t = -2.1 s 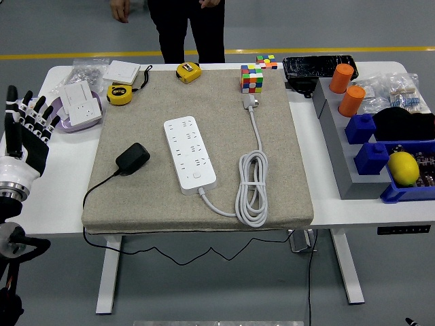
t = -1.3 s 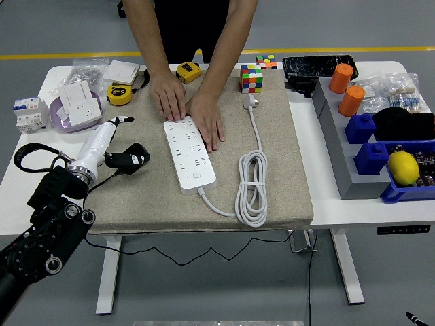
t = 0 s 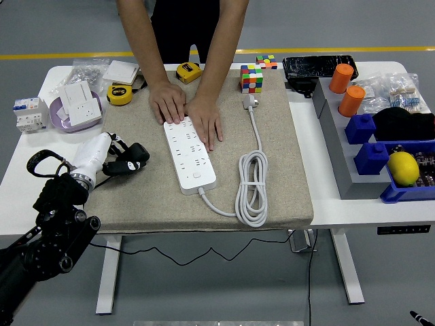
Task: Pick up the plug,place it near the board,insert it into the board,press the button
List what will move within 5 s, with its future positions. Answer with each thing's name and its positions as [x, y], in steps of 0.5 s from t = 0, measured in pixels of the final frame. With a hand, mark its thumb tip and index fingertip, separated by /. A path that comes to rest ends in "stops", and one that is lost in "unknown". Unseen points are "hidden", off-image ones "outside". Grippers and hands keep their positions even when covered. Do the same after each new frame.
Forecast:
black power adapter plug: [133, 158] [133, 151] [157, 131] [173, 138] [168, 146] [169, 150] [166, 154] [164, 154] stops
left robot hand: [144, 164]/[127, 149] [145, 158]/[127, 145] [168, 139]/[152, 122] [183, 148]/[171, 127] [176, 157]/[167, 136] [177, 161]/[168, 138] [175, 165]/[167, 141] [172, 165]/[164, 141] [170, 166]/[164, 141] [168, 168]/[166, 139] [164, 166]/[168, 126]
right robot hand: [411, 312]/[421, 324] [412, 309]/[421, 323] [411, 307]/[421, 323] [412, 305]/[421, 323] [412, 306]/[421, 323] [412, 305]/[421, 323] [412, 304]/[421, 323] [412, 303]/[421, 323] [414, 303]/[422, 323] stops

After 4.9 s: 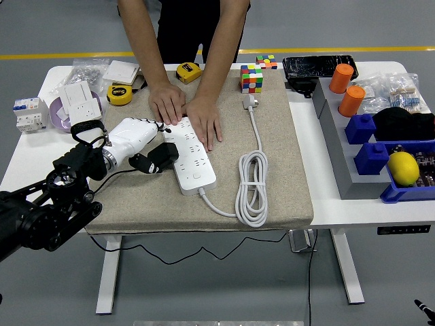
left robot hand: [160, 170]/[169, 131] [180, 147]/[165, 104] [127, 133]/[137, 115] [150, 140]/[157, 148] [160, 143]/[166, 142] [163, 145]/[169, 141] [170, 149]/[171, 142] [186, 141]/[179, 137] [198, 143]/[190, 137] [205, 138]/[194, 127] [190, 147]/[175, 134]

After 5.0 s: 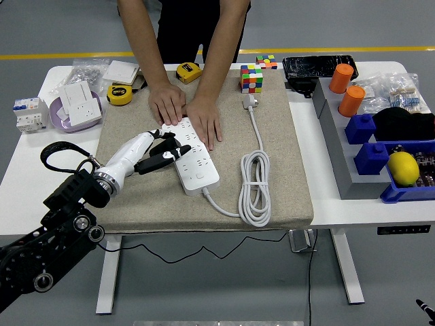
left robot hand: [190, 147]/[175, 134] [198, 153]/[182, 140] [200, 149]/[184, 134] [195, 154]/[178, 139] [197, 157]/[179, 139] [200, 159]/[181, 139] [200, 151]/[181, 133] [199, 112]/[183, 106] [195, 168]/[203, 156] [206, 200]/[213, 183] [195, 190]/[201, 170]

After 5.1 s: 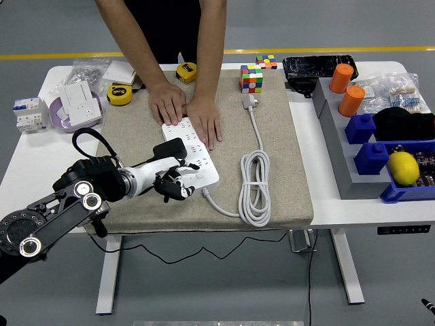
left robot hand: [193, 188]/[198, 168] [192, 194]/[199, 173] [195, 195]/[202, 173] [192, 156]/[199, 135] [180, 121]/[178, 99] [172, 157]/[166, 135] [185, 177]/[191, 162] [195, 180]/[205, 167] [195, 187]/[205, 174] [194, 189]/[204, 177] [192, 189]/[203, 177]

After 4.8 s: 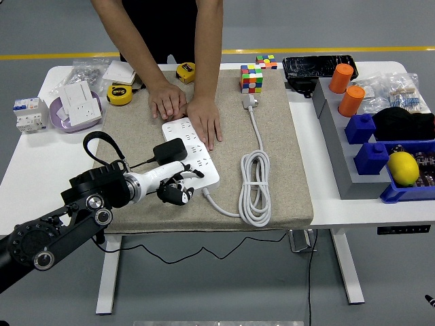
left robot hand: [192, 189]/[203, 177] [191, 188]/[203, 177] [191, 187]/[203, 177] [193, 169]/[204, 156] [158, 91]/[158, 74] outside outside outside outside outside [79, 117]/[45, 86]
right robot hand: [425, 296]/[434, 320] [425, 294]/[434, 319] [425, 294]/[434, 319] [425, 296]/[434, 320] [424, 299]/[434, 322] [422, 298]/[434, 322] [418, 297]/[429, 320] [416, 301]/[423, 322] [416, 302]/[421, 323] [419, 299]/[430, 323] [420, 297]/[431, 320]
human hand on the left: [184, 105]/[177, 114] [185, 105]/[180, 120] [186, 105]/[181, 120] [186, 105]/[182, 120] [179, 104]/[175, 113] [182, 127]/[182, 147] [183, 132]/[185, 156] [183, 134]/[186, 157] [183, 133]/[185, 156] [181, 133]/[190, 163] [184, 108]/[185, 126]
human hand on the right: [175, 117]/[207, 149] [181, 112]/[207, 149] [182, 112]/[207, 149] [183, 112]/[207, 149] [171, 118]/[203, 142] [173, 117]/[193, 142] [175, 117]/[190, 142] [175, 117]/[190, 142] [175, 117]/[190, 142] [173, 117]/[194, 140] [184, 113]/[205, 148]

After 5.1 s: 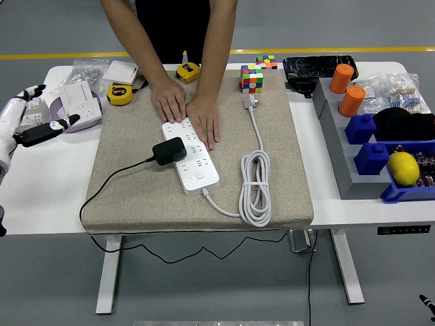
left robot hand: [79, 117]/[45, 86] [173, 149]/[160, 109] [184, 162]/[174, 130] [183, 159]/[172, 133] [184, 156]/[172, 137] [181, 151]/[168, 137] [175, 140]/[163, 130] [189, 127]/[176, 119] [192, 157]/[179, 131] [189, 165]/[177, 138] [184, 162]/[171, 139]

